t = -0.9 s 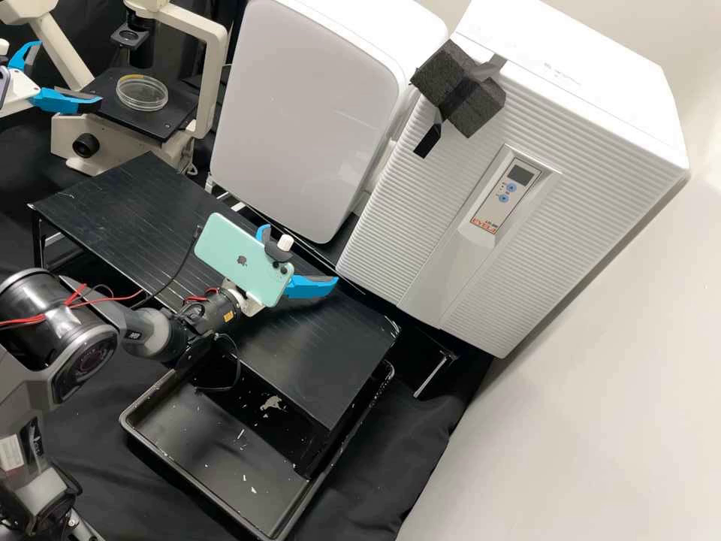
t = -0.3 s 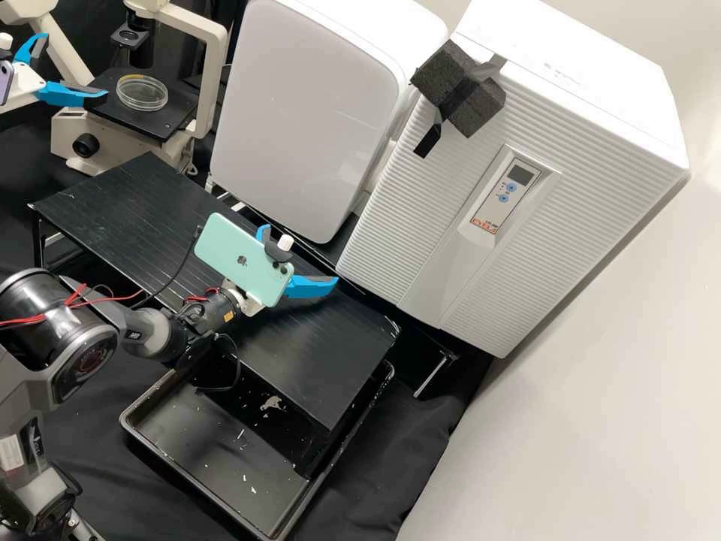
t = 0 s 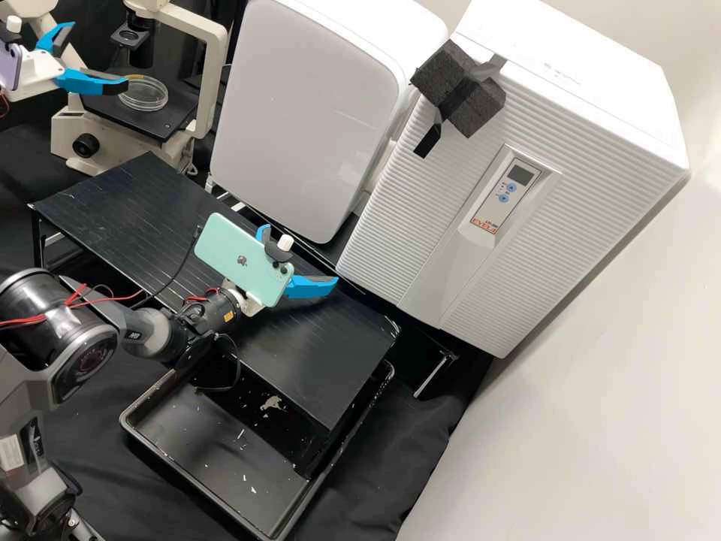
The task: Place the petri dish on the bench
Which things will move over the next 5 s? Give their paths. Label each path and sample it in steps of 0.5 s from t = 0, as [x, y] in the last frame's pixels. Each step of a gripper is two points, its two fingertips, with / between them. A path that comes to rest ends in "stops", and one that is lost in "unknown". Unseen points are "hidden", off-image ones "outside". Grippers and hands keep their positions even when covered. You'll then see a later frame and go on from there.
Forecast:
left gripper: [74, 23]/[128, 80] [97, 56]/[146, 107] [109, 67]/[157, 115] [112, 66]/[162, 112] [114, 65]/[164, 110] [114, 65]/[164, 111] [116, 67]/[163, 111] [120, 67]/[160, 106] [123, 68]/[157, 101] stops

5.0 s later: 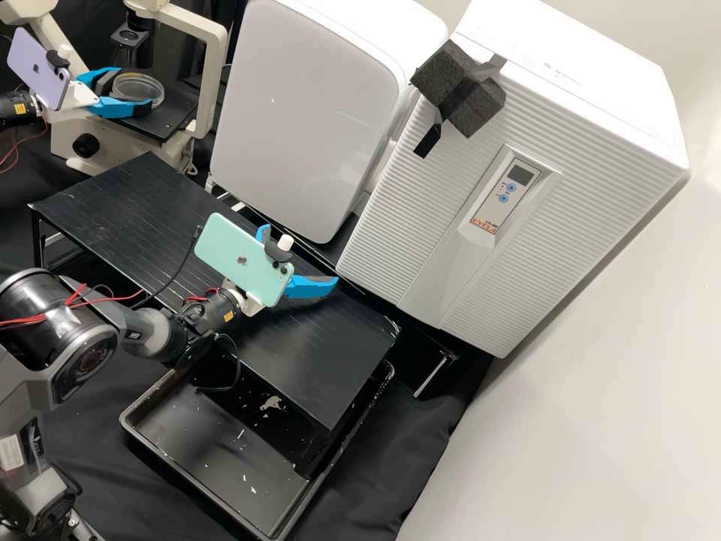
clear petri dish: [137, 91] [115, 87] [121, 95] [158, 139] [152, 132] [144, 154] [171, 197] [192, 229] [201, 242] [203, 247] [202, 249]
left gripper: [121, 69]/[152, 103] [97, 64]/[130, 98] [105, 71]/[134, 105] [148, 113]/[164, 152] [142, 107]/[161, 145] [137, 126]/[146, 169] [173, 168]/[168, 212] [200, 200]/[185, 244] [211, 213]/[193, 257] [215, 218]/[194, 263] [216, 219]/[191, 268]

